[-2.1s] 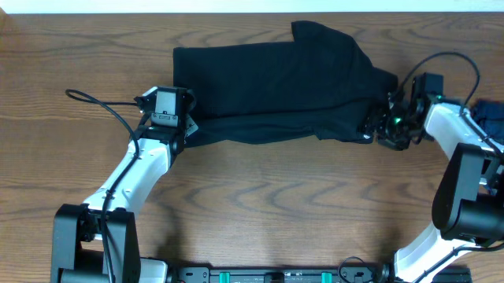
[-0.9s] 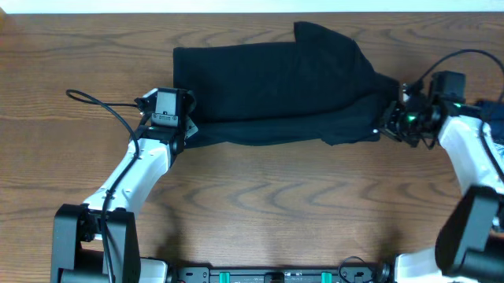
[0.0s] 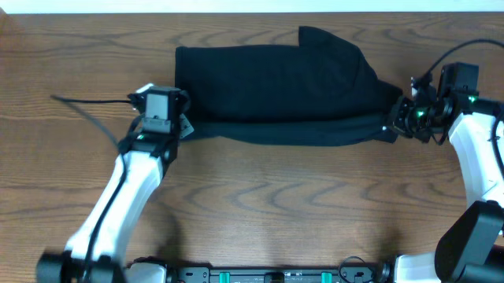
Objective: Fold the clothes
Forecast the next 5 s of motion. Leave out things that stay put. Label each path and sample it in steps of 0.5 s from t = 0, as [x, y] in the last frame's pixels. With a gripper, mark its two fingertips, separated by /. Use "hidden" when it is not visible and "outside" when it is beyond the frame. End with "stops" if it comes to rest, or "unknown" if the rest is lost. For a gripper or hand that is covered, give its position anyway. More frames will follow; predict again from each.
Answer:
black t-shirt: [287, 93] [276, 95] [272, 114] [276, 123] [280, 125] stops
robot's left gripper: [167, 120]/[168, 119] [152, 141]/[153, 141] [156, 164]/[157, 164] [160, 160]/[161, 160] [172, 139]/[173, 139] [168, 142]/[168, 141] [173, 151]/[174, 151] [157, 154]/[174, 142] [148, 109]/[171, 96] [148, 96]/[177, 83] [142, 96]/[168, 83]
robot's right gripper: [383, 121]/[383, 121] [384, 118]/[384, 118] [401, 134]/[401, 134] [402, 133]/[402, 133] [389, 110]/[389, 110] [377, 114]/[377, 114] [374, 117]/[374, 117] [352, 113]/[382, 124] [360, 65]/[389, 70] [325, 80]/[356, 80] [319, 66]/[350, 62]

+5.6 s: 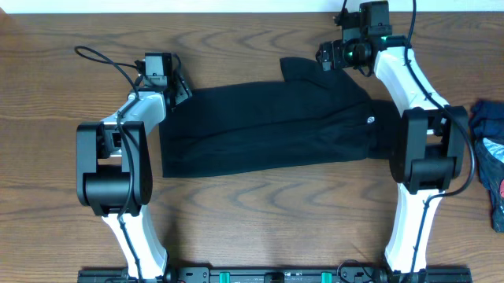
black t-shirt: [281, 126] [281, 126] [281, 126] [282, 124] [283, 123] [279, 117] [278, 117] [279, 124] [281, 131] [283, 135] [284, 136]
robot's left gripper: [155, 98]/[179, 87] [159, 97]/[182, 85] [159, 97]/[182, 85] [171, 95]/[172, 94] [171, 92]/[172, 92] [165, 72]/[165, 71] [168, 78]/[169, 78] [161, 81]/[161, 81] [162, 101]/[163, 101] [167, 111]/[167, 111] [170, 125]/[171, 124]
robot's right gripper: [318, 57]/[345, 52] [306, 63]/[331, 58] [298, 66]/[310, 63] [311, 62]/[311, 62] [333, 59]/[333, 59] [336, 51]/[336, 51] [342, 61]/[342, 61] [349, 80]/[349, 80] [351, 105]/[351, 105] [348, 142]/[348, 142] [345, 150]/[345, 150]

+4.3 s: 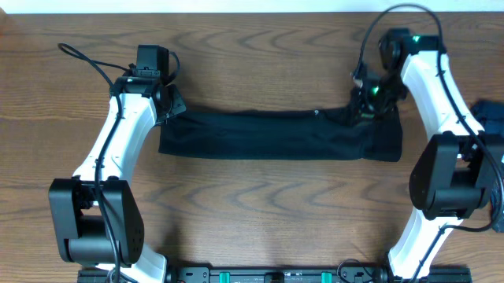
robot's left gripper: [164, 109]/[165, 109] [170, 125]/[170, 125] [171, 129]/[172, 129] [164, 131]/[190, 121] [172, 133]/[196, 121] [147, 141]/[169, 124] [166, 134]/[171, 131] [158, 141]/[177, 128] [155, 146]/[176, 133] [188, 132]/[197, 127] [194, 136]/[195, 135]
robot's right gripper: [350, 126]/[350, 126] [345, 151]/[345, 151] [345, 150]/[345, 150] [331, 143]/[355, 148] [335, 89]/[365, 92] stops

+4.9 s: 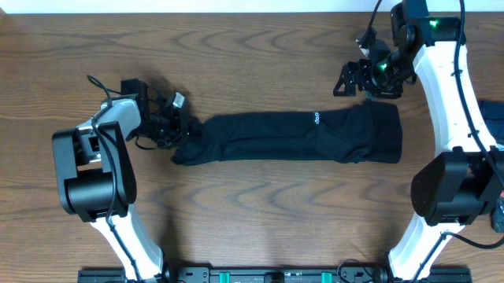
black t-shirt: [292, 136] [266, 136] [256, 137] [263, 134] [285, 132] [290, 133] stops
robot's left gripper: [199, 136]/[200, 136] [162, 138]/[163, 137] [154, 143]/[155, 142] [178, 120]/[179, 119] [245, 113]/[246, 113] [256, 123]/[258, 122] [262, 127]/[275, 122] [278, 118]/[294, 111] [296, 122]/[314, 115] [254, 110]/[271, 99] [226, 112]/[242, 101]
robot's right gripper: [335, 92]/[364, 95] [335, 93]/[364, 96] [335, 93]/[364, 96] [331, 95]/[360, 96] [331, 96]/[360, 98] [332, 100]/[361, 101] [331, 101]/[361, 102] [332, 100]/[364, 101] [348, 95]/[381, 100] [363, 94]/[398, 103] [348, 127]/[375, 140]

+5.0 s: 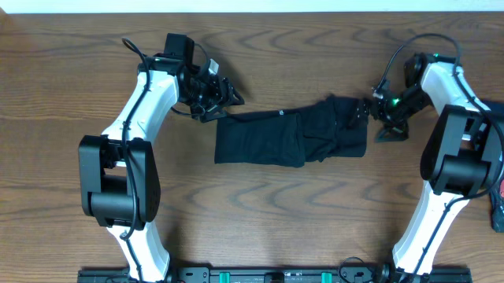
black t-shirt: [292, 134] [283, 135] [279, 135] [280, 134] [280, 134] [278, 135] [279, 136] [299, 134] [318, 132] [330, 131] [335, 128]
robot's left gripper: [226, 112]/[242, 101] [223, 113]/[240, 103] [221, 115]/[239, 105] [225, 116]/[242, 107] [225, 116]/[243, 107] [226, 116]/[242, 108] [225, 119]/[242, 110] [225, 122]/[241, 113] [233, 127]/[250, 119] stops
robot's right gripper: [348, 127]/[375, 140] [335, 117]/[352, 133] [322, 112]/[333, 129] [358, 102]/[364, 122] [326, 102]/[336, 115] [318, 114]/[324, 124] [319, 122]/[322, 130] [340, 126]/[340, 126] [366, 124]/[366, 124] [382, 126]/[382, 126] [386, 108]/[386, 108]

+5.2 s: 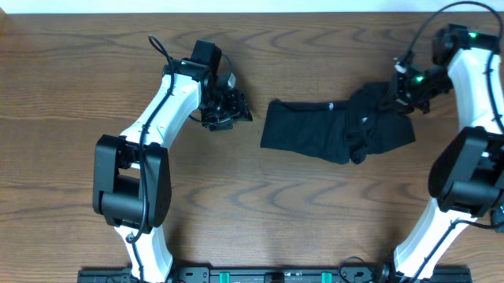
black t-shirt: [338, 126] [328, 130] [324, 127] [314, 128] [304, 129] [299, 129] [296, 129] [294, 128] stops
robot's left gripper: [233, 124]/[251, 118] [233, 125]/[251, 119] [228, 124]/[247, 119] [233, 135]/[251, 130] [238, 138]/[256, 133] [237, 139]/[256, 135] [236, 141]/[255, 136] [230, 138]/[248, 133] [218, 135]/[237, 128] [203, 134]/[220, 126] [201, 132]/[217, 123]
robot's right gripper: [375, 110]/[375, 110] [351, 116]/[351, 116] [346, 102]/[346, 102] [338, 103]/[338, 103] [318, 104]/[318, 104] [293, 109]/[293, 109] [281, 117]/[281, 117] [267, 113]/[275, 115] [245, 99]/[256, 101] [262, 83]/[262, 83] [298, 93]/[298, 93]

